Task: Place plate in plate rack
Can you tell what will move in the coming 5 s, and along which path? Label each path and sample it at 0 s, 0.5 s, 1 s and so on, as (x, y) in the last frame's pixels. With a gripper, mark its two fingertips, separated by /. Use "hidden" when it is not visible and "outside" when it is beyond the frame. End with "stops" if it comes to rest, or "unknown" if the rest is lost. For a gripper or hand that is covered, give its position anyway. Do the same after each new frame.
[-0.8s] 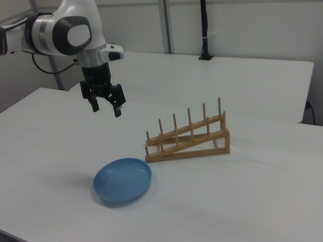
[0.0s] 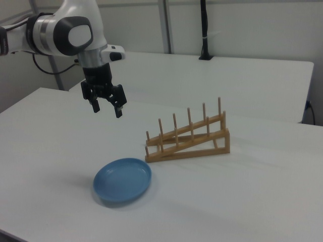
blue plate: (122, 180) (122, 180) (122, 180) (122, 180) (122, 180) (122, 180) (121, 180) (122, 179) (122, 164) (121, 124) (137, 100)
gripper: (120, 117)/(99, 112) (139, 135)/(116, 131) (158, 157)/(134, 153) (158, 175)/(138, 171) (156, 184)/(140, 182) (152, 185)/(144, 184) (151, 185)/(146, 185) (149, 184)/(148, 184) (149, 165)/(148, 165) (140, 112)/(139, 112) (156, 78)/(155, 79)

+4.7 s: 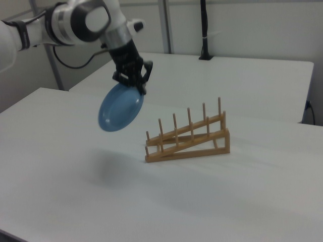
blue plate: (121, 106) (150, 95) (179, 83) (204, 82) (223, 85) (219, 89) (216, 94) (216, 100) (216, 105) stops
gripper: (145, 95)/(144, 95) (164, 70)/(163, 71) (188, 58)/(187, 59) (219, 55)/(218, 56) (231, 60)/(230, 61) (225, 68)/(225, 69) (223, 74)/(222, 75) (221, 78)/(218, 83) (220, 73)/(212, 85) (184, 79)/(171, 88) (139, 96)/(126, 94)

